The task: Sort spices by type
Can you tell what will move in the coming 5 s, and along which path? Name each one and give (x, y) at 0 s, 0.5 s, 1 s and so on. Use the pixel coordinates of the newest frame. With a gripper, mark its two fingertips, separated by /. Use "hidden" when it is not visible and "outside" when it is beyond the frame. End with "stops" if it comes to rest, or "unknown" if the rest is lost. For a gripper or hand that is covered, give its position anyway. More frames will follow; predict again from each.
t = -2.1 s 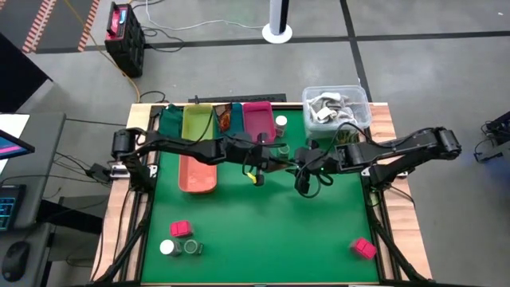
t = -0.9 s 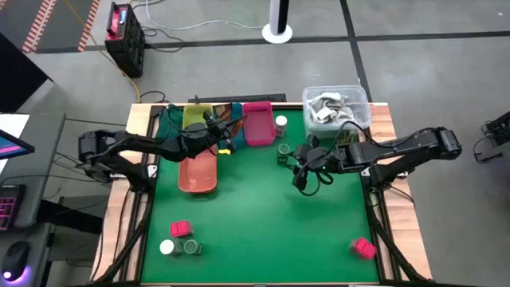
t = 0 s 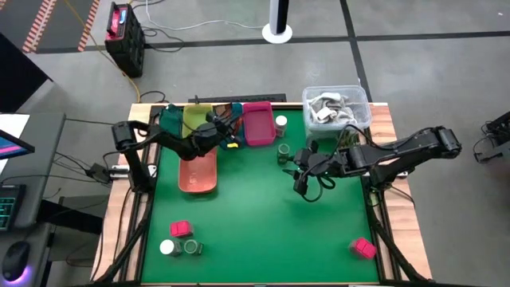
robot's left gripper: (238, 119)/(238, 119) (236, 121)/(239, 123) (233, 113)/(238, 118) (235, 137)/(237, 143) (258, 150)/(260, 159) (278, 139)/(280, 153) (286, 135)/(288, 148) (288, 141)/(289, 154) (289, 142)/(290, 155) (287, 145)/(287, 158) (284, 145)/(285, 158)
robot's right gripper: (283, 171)/(286, 160) (283, 171)/(286, 160) (283, 171)/(287, 160) (293, 180)/(297, 169) (299, 173)/(304, 164) (299, 178)/(305, 169) (298, 182)/(304, 172) stops

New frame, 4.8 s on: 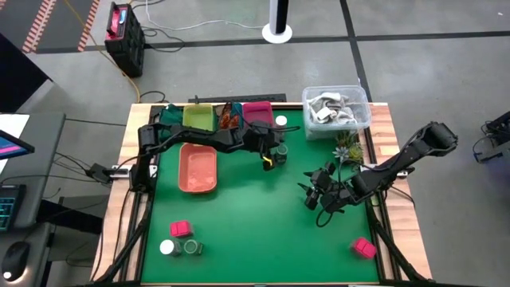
green-lidded spice jar: (282, 154) (281, 154) (279, 151) (253, 155) (228, 159) (221, 173) (211, 168) (201, 163) (200, 155) stops
robot's left gripper: (285, 143)/(286, 156) (286, 147)/(287, 159) (285, 145)/(286, 154) (256, 142)/(259, 152) (226, 151)/(229, 160) (227, 179)/(228, 189) (215, 182)/(220, 193) (200, 150)/(208, 157) (197, 141)/(204, 147) (199, 146)/(206, 152) (197, 145)/(206, 153)
robot's right gripper: (298, 184)/(304, 174) (298, 185)/(303, 175) (298, 185)/(304, 175) (298, 184)/(304, 175) (297, 183)/(303, 173) (295, 178)/(301, 169) (292, 178)/(298, 168) stops

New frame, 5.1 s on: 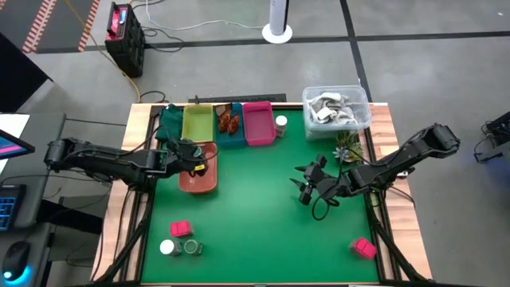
green-lidded spice jar: (194, 247) (194, 247) (194, 247) (194, 247) (194, 247) (194, 247) (194, 247) (196, 245) (206, 237) stops
robot's left gripper: (197, 143)/(206, 152) (213, 163)/(215, 176) (204, 204)/(197, 219) (193, 226)/(184, 241) (196, 230)/(186, 246) (199, 239)/(185, 258) (200, 240)/(185, 256) (197, 240)/(187, 252) (203, 231)/(199, 240) (205, 220)/(200, 230) (207, 228)/(198, 245)
robot's right gripper: (290, 179)/(295, 169) (291, 179)/(296, 169) (290, 165)/(297, 156) stops

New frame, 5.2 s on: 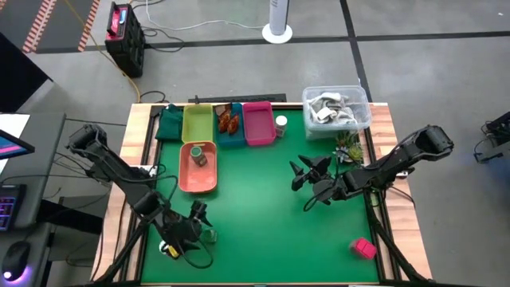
green-lidded spice jar: (208, 235) (207, 234) (207, 233) (211, 225) (213, 203) (205, 175) (197, 168) (196, 172) stops
robot's left gripper: (211, 228)/(200, 248) (216, 228)/(205, 246) (217, 225)/(209, 242) (218, 221)/(214, 232) (217, 202)/(214, 213) (202, 161)/(203, 173) (199, 163)/(202, 173) (196, 165)/(199, 176) (197, 154)/(200, 169) (191, 196)/(189, 211) (183, 214)/(182, 231)
robot's right gripper: (290, 162)/(298, 156) (290, 162)/(298, 157) (290, 162)/(298, 157) (290, 162)/(298, 157) (289, 162)/(297, 156) (289, 160)/(297, 154) (280, 156)/(287, 149) (276, 154)/(283, 146) (276, 154)/(283, 146) (277, 155)/(284, 147) (277, 151)/(284, 143)

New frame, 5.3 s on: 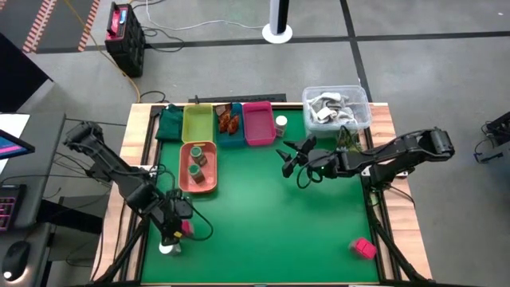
square spice container with pink lid: (182, 229) hidden hidden hidden hidden hidden hidden hidden (224, 143) (215, 116) (197, 109)
robot's left gripper: (187, 215)/(185, 232) (186, 217)/(183, 235) (185, 216)/(184, 234) (186, 213)/(185, 230) (185, 214)/(184, 228) (191, 211)/(189, 223) (212, 200)/(210, 212) (228, 159)/(227, 171) (224, 138)/(225, 149) (215, 108)/(218, 119) (199, 97)/(204, 106)

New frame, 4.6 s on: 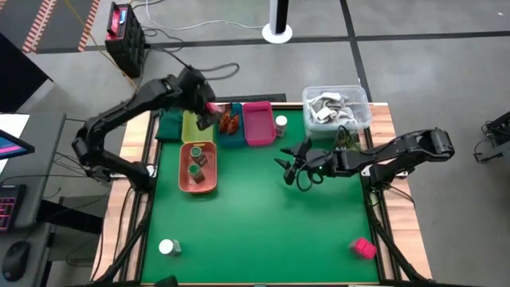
square spice container with pink lid: (213, 110) (194, 109) (195, 116) (198, 118) (200, 117) (200, 117) hidden (200, 117) stops
robot's left gripper: (210, 104)/(214, 115) (198, 98)/(204, 106) (198, 108)/(204, 115) (197, 109)/(203, 116) (198, 101)/(205, 111) (217, 96)/(221, 108) (228, 139)/(227, 154) (213, 156)/(212, 171) (210, 168)/(207, 183) stops
robot's right gripper: (275, 159)/(280, 150) (275, 159)/(280, 150) (274, 162)/(279, 152) (274, 161)/(279, 152) (275, 162)/(280, 153) (282, 169)/(286, 159) (284, 203)/(289, 191) (296, 228)/(304, 217) (333, 252)/(343, 242) (351, 260)/(362, 251) (360, 250)/(371, 241)

